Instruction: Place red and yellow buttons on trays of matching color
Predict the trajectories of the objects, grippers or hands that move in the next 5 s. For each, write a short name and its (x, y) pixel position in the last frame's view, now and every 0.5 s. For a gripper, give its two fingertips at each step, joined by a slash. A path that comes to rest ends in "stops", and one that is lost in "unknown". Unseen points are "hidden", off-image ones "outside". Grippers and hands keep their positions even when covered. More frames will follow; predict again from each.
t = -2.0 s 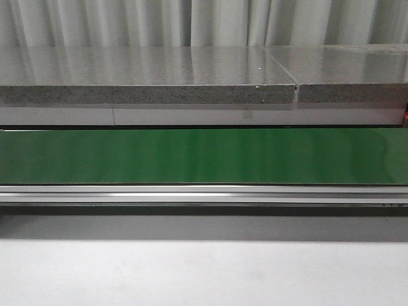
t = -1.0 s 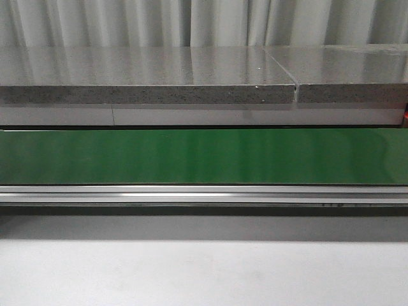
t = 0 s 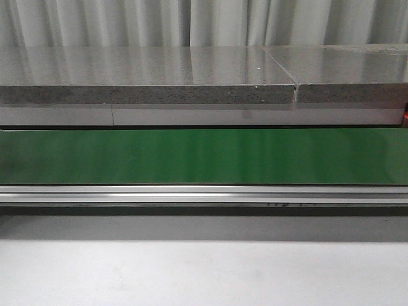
red mushroom push button: hidden hidden (2, 132) (13, 131) (35, 130) (58, 130) (83, 130) (108, 130) (132, 130) (156, 130) (181, 130)

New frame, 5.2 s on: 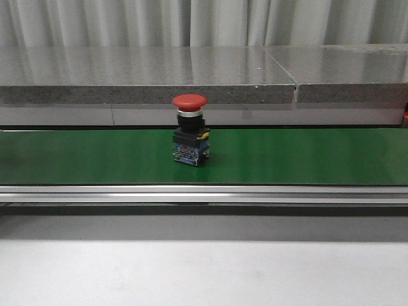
red mushroom push button: (191, 129) (214, 129) (239, 129) (264, 129) (289, 129) (315, 129) (340, 129) (365, 129) (388, 128) (407, 128) hidden
yellow mushroom push button: hidden hidden hidden (4, 125) (24, 125) (46, 124) (68, 124) (90, 124) (114, 124) (137, 124) (158, 124)

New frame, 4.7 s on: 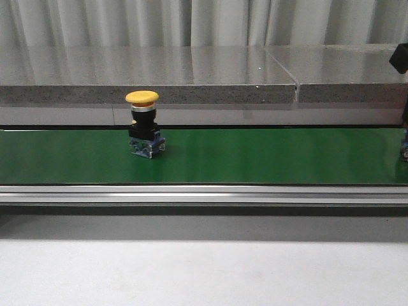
yellow mushroom push button: (145, 124) (167, 124) (190, 124) (213, 124) (234, 124) (258, 124) (284, 123) (309, 123) (334, 123) (357, 123) (382, 126)
robot's right gripper: outside outside outside outside outside outside outside outside (403, 120)/outside (360, 108)/(403, 106) (361, 118)/(383, 117)

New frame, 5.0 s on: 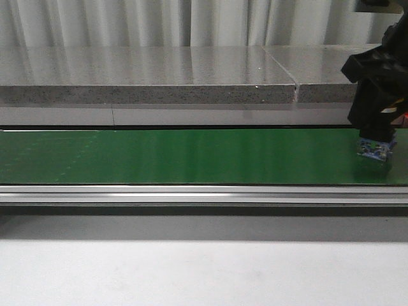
robot's right gripper: (361, 118)/(383, 117) outside outside outside outside outside outside outside outside outside outside

